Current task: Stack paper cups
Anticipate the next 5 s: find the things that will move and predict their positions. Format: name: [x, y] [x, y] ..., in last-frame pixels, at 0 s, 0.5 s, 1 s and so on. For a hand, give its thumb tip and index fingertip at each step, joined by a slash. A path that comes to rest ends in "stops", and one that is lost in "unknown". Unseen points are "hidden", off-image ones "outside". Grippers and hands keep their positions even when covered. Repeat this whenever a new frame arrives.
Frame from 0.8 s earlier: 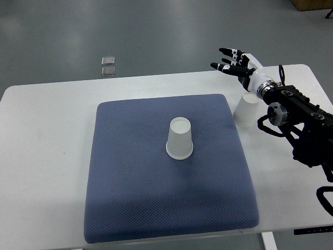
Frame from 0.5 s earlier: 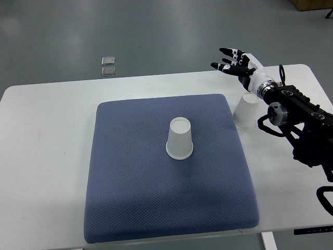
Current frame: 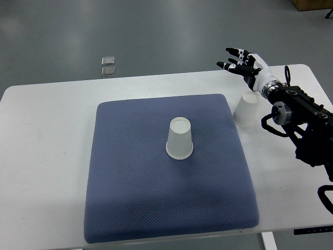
white paper cup: [247, 110] [247, 110] [247, 110] [247, 110] [247, 110] [247, 110] [247, 109] [247, 109] [248, 109] [250, 99] [228, 73]
white and black robot hand: [217, 64]/[226, 49] [219, 61]/[228, 46] [219, 59]/[228, 43] [221, 66]/[227, 47] [228, 88]/[226, 68] [235, 107]/[227, 86] [242, 109]/[233, 90] [250, 112]/[239, 93] [252, 111]/[241, 96] [252, 101]/[245, 85] [232, 75]/[223, 58]

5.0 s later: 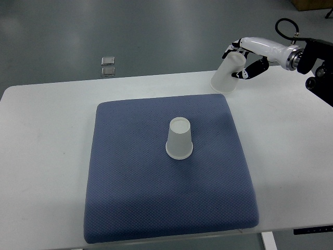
white paper cup: [228, 73] [200, 88] [179, 102] [181, 109] [183, 111] [182, 116] [181, 120] [180, 133] [180, 136] stops
white and black robot hand: [232, 75]/[223, 58] [207, 89]/[192, 73] [187, 102]/[168, 87] [188, 109]/[169, 95] [191, 112]/[171, 99] [189, 117]/[170, 104] [193, 121]/[170, 109] [195, 121]/[170, 105] [206, 88]/[197, 68] [218, 63]/[225, 43] [225, 66]/[234, 50]

